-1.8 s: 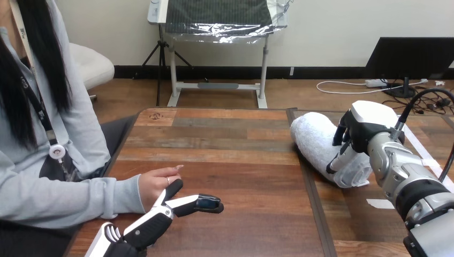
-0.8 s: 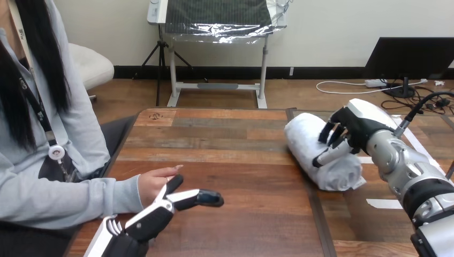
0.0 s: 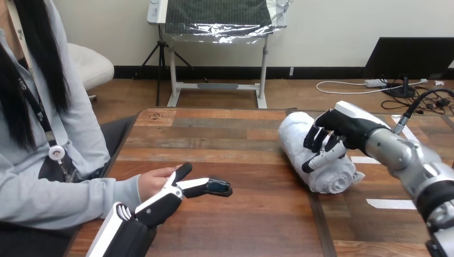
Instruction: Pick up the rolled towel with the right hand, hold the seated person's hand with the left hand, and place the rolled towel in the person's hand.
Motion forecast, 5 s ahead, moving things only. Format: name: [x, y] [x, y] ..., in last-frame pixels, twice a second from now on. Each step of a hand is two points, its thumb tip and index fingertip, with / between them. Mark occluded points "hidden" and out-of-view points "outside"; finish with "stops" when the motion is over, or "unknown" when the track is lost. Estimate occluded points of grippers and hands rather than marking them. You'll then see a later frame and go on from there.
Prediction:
white rolled towel: [318, 153] [317, 153] [314, 153] [311, 153] [308, 149] [308, 144] [310, 143] stops
left robot hand: [207, 256]/[230, 187] [209, 256]/[231, 182] [209, 256]/[230, 179] [209, 256]/[229, 176] [208, 256]/[227, 172] [208, 256]/[226, 168] [209, 256]/[228, 167] [209, 256]/[227, 165] [209, 256]/[227, 164] [209, 256]/[228, 165] [208, 256]/[228, 168]
right robot hand: [304, 168]/[306, 146] [306, 177]/[304, 153] [319, 204]/[313, 181] [332, 231]/[323, 208] [344, 251]/[330, 229] [355, 256]/[329, 242] [356, 242]/[324, 231] [341, 208]/[322, 183] [329, 171]/[322, 134] [332, 126]/[331, 82] [334, 88]/[340, 37]

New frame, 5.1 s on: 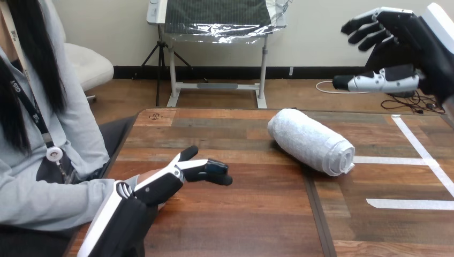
left robot hand: [208, 256]/[228, 169] [205, 256]/[225, 179] [203, 256]/[223, 187] [201, 256]/[222, 193] [199, 256]/[220, 199] [198, 256]/[219, 210] [197, 256]/[219, 223] [197, 256]/[218, 225] [199, 256]/[221, 223] [200, 256]/[223, 222] [200, 256]/[223, 218]
right robot hand: [334, 82]/[343, 31] [326, 93]/[340, 41] [316, 121]/[337, 75] [306, 159]/[336, 119] [303, 171]/[339, 134] [304, 169]/[341, 133] [304, 169]/[341, 133] [308, 168]/[339, 134] [317, 172]/[338, 142] [320, 175]/[337, 143] [316, 172]/[334, 142]

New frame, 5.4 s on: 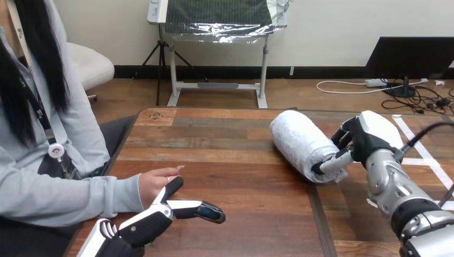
white rolled towel: [306, 146] [306, 145] [306, 144] [309, 141] [314, 137] [323, 141] [328, 149] [328, 164] [326, 173] stops
left robot hand: [200, 256]/[222, 216] [198, 256]/[217, 208] [197, 256]/[215, 204] [195, 256]/[212, 198] [194, 256]/[212, 192] [192, 256]/[208, 187] [192, 256]/[206, 187] [192, 256]/[209, 187] [193, 256]/[211, 186] [196, 256]/[214, 183] [196, 256]/[215, 185]
right robot hand: [313, 169]/[333, 141] [311, 164]/[333, 140] [307, 160]/[331, 138] [311, 146]/[333, 128] [319, 132]/[340, 116] [328, 123]/[348, 107] [334, 132]/[353, 115] [332, 157]/[353, 136] [332, 182]/[350, 161] [327, 190]/[343, 168] [322, 193]/[336, 170]

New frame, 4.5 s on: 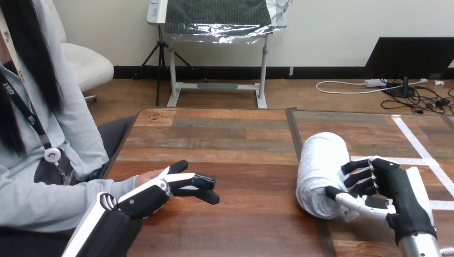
left robot hand: [196, 256]/[214, 183] [196, 256]/[215, 185] [196, 256]/[216, 185] [196, 256]/[214, 184] [197, 256]/[216, 182] [199, 256]/[219, 177] [200, 256]/[220, 175] [204, 256]/[226, 179] [205, 256]/[227, 181] [205, 256]/[228, 184] [206, 256]/[228, 186]
right robot hand: [326, 191]/[343, 169] [322, 193]/[336, 171] [323, 198]/[331, 170] [326, 210]/[330, 168] [334, 225]/[323, 168] [347, 220]/[323, 160] [371, 192]/[343, 137] [394, 166]/[365, 110] [391, 161]/[366, 104] [389, 155]/[366, 99] [387, 151]/[366, 95]

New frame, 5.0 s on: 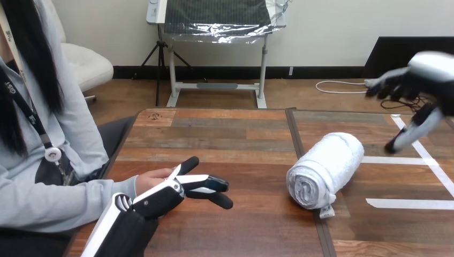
left robot hand: [206, 256]/[228, 186] [204, 256]/[226, 191] [203, 256]/[223, 196] [201, 256]/[221, 202] [203, 256]/[223, 202] [204, 256]/[226, 202] [204, 256]/[226, 203] [202, 256]/[224, 204] [198, 256]/[218, 212] [195, 256]/[213, 216] [196, 256]/[214, 215]
right robot hand: [387, 150]/[367, 94] [384, 162]/[356, 109] [381, 175]/[345, 124] [378, 187]/[334, 139] [368, 186]/[323, 138] [358, 185]/[311, 136] [352, 185]/[306, 135] [352, 188]/[309, 137] [349, 197]/[308, 149] [348, 201]/[307, 152] [343, 201]/[308, 152]

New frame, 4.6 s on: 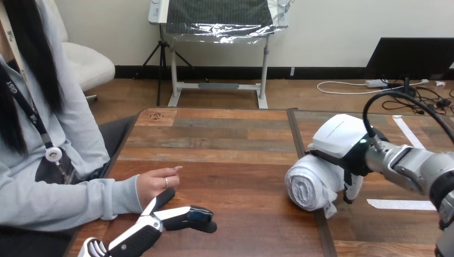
white rolled towel: [324, 174] [325, 176] [326, 179] [327, 179] [328, 174] [328, 168] [327, 161] [327, 154] [328, 150] [324, 148] [317, 141]
left robot hand: [194, 256]/[212, 216] [196, 256]/[214, 215] [197, 256]/[217, 214] [198, 256]/[218, 213] [196, 256]/[214, 209] [195, 256]/[210, 204] [195, 256]/[205, 197] [195, 256]/[201, 190] [193, 255]/[179, 166] [163, 236]/[139, 141] [155, 226]/[134, 134]
right robot hand: [348, 201]/[306, 153] [342, 201]/[309, 152] [336, 200]/[311, 151] [330, 199]/[314, 149] [324, 195]/[320, 144] [319, 188]/[326, 139] [316, 179]/[333, 133] [313, 170]/[340, 126] [312, 165]/[343, 126] [309, 163]/[342, 125] [300, 156]/[335, 118]
person's hand: [182, 168]/[179, 180] [181, 169]/[178, 181] [181, 170]/[178, 182] [181, 171]/[177, 183] [181, 173]/[176, 185] [181, 175]/[176, 186] [181, 175]/[176, 186] [181, 175]/[177, 187] [181, 177]/[177, 188] [184, 180]/[179, 190] [185, 181]/[180, 190]

